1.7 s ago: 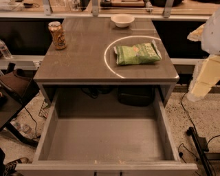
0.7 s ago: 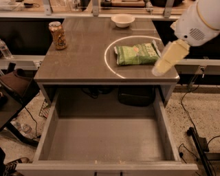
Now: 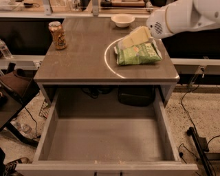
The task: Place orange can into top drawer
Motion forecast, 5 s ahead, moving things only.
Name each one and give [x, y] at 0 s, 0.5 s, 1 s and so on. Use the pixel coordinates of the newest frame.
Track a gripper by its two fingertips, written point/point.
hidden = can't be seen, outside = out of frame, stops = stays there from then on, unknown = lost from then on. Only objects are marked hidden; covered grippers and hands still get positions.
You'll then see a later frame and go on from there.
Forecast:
orange can: [57, 35] [57, 35] [57, 35] [57, 35] [57, 35] [57, 35] [57, 35] [57, 35] [55, 36] [52, 36] [52, 36]
yellow two-finger gripper: [120, 46]/[133, 32] [104, 42]/[117, 30] [92, 40]/[105, 29] [80, 39]/[92, 28] [64, 38]/[74, 28] [51, 39]/[65, 26] [38, 41]/[55, 25] [33, 37]/[50, 24] [35, 33]/[47, 24] [37, 30]/[45, 23] [38, 29]/[45, 24]

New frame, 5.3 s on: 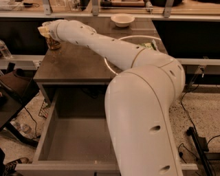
orange can: [51, 36] [60, 31] [69, 26] [87, 29] [105, 39] [108, 60] [108, 84] [106, 103] [103, 122] [103, 121] [104, 120]
yellow two-finger gripper: [38, 29]/[44, 24] [48, 23]/[53, 18] [57, 17]/[63, 12] [75, 19]/[81, 13] [92, 29]/[100, 22] [95, 49]/[103, 43] [97, 74]/[104, 68] [94, 95]/[104, 86] [92, 116]/[103, 105] [93, 116]/[103, 104] [94, 115]/[102, 103]

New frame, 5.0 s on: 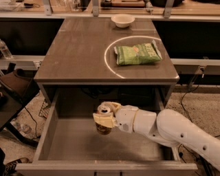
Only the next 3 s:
orange can: [104, 120] [107, 119] [109, 123] [108, 129] [108, 132] stops
yellow two-finger gripper: [94, 115]/[102, 103] [97, 116]/[103, 103] [100, 122]/[104, 108] [100, 129]/[102, 114] [100, 133]/[101, 118] [100, 133]/[100, 118] [99, 137]/[99, 118]

